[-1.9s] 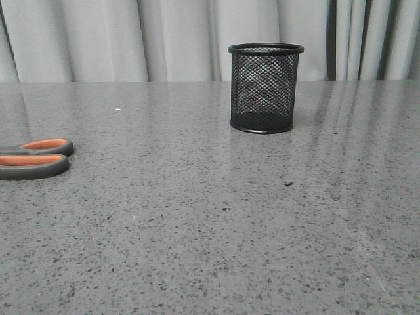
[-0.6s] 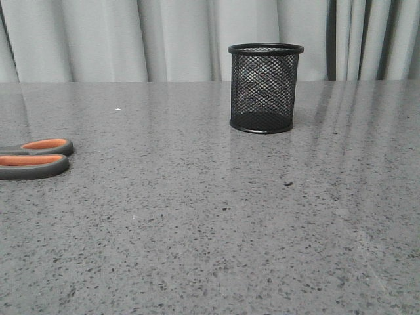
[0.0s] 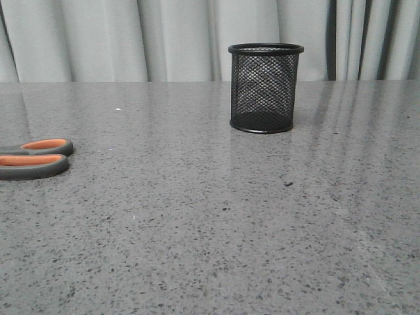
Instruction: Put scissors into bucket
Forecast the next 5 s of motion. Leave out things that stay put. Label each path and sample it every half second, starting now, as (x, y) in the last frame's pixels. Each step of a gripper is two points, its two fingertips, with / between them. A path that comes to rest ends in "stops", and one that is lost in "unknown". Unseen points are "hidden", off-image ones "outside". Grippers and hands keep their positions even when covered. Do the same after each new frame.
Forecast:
grey and orange scissors: (31, 159) (31, 159) (31, 159) (31, 159) (31, 159) (31, 159) (31, 159) (31, 159) (31, 159) (34, 156) (47, 104)

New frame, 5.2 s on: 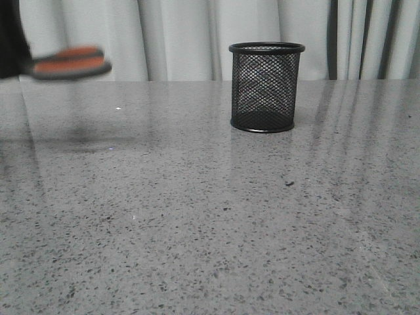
grey and orange scissors: (56, 65) hidden hidden hidden hidden hidden hidden (292, 15) (292, 25) (291, 34) (291, 42)
robot's left gripper: (6, 65)/outside outside outside outside outside outside outside stops

